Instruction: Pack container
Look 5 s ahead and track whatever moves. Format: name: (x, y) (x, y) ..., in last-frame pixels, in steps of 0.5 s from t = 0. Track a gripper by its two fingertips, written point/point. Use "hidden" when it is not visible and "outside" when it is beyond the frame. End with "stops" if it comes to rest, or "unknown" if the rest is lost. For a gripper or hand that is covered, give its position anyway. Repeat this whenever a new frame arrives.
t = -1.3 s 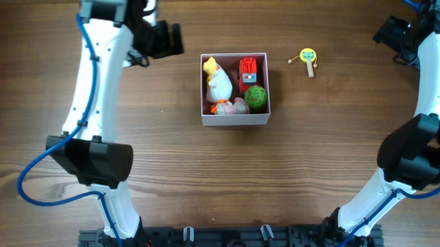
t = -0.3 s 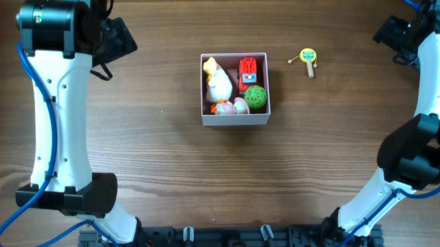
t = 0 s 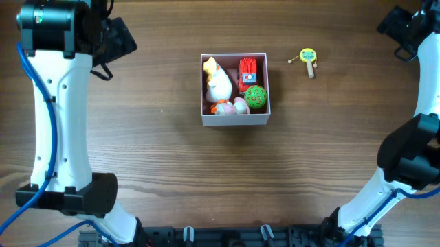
robot's right gripper: (388, 24)/(417, 43) outside/(387, 27) (321, 2)/(346, 22) (310, 31)/(344, 37) (312, 38)/(346, 43) (306, 26)/(339, 28) (298, 57)/(327, 56) (297, 67)/(323, 64) (295, 73)/(321, 70) (296, 72)/(320, 69) (296, 75)/(320, 73)

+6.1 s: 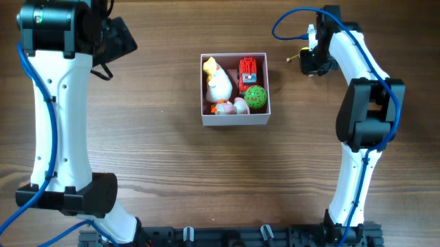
yellow rattle drum with wooden handle: (307, 59) (312, 42) (273, 19) (235, 40) (231, 63) (234, 85) stops
robot's right gripper: (310, 72)/(312, 71) (315, 56)/(317, 56) (277, 30)/(280, 29) (232, 60)/(235, 60) (230, 67)/(236, 66) (222, 67)/(250, 63) (283, 38)/(318, 45) (328, 55)/(364, 68) (356, 12)/(401, 26) (350, 21)/(394, 35) (351, 16)/(395, 29)

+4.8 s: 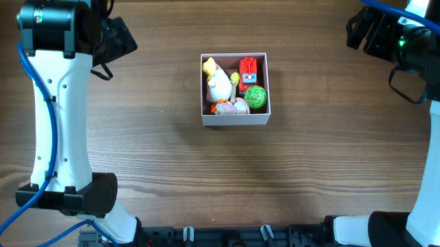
robot's right gripper: (350, 23)/(394, 36) (350, 14)/(394, 26) (380, 9)/(438, 14) (361, 66)/(413, 68) (344, 111)/(386, 115) (339, 121)/(385, 120) (326, 121)/(369, 118) (314, 128)/(353, 123) stops

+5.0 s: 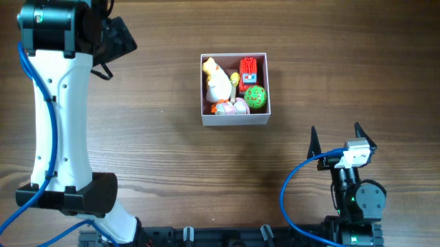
robot's left gripper: (79, 63)/(120, 45) (79, 63)/(120, 45) (82, 40)/(122, 20) (99, 0)/outside (92, 11)/(139, 3) (93, 91)/(134, 87) (101, 120)/(140, 118) (100, 125)/(138, 124) (103, 124)/(140, 123) (111, 129)/(145, 127) (114, 133)/(148, 130)

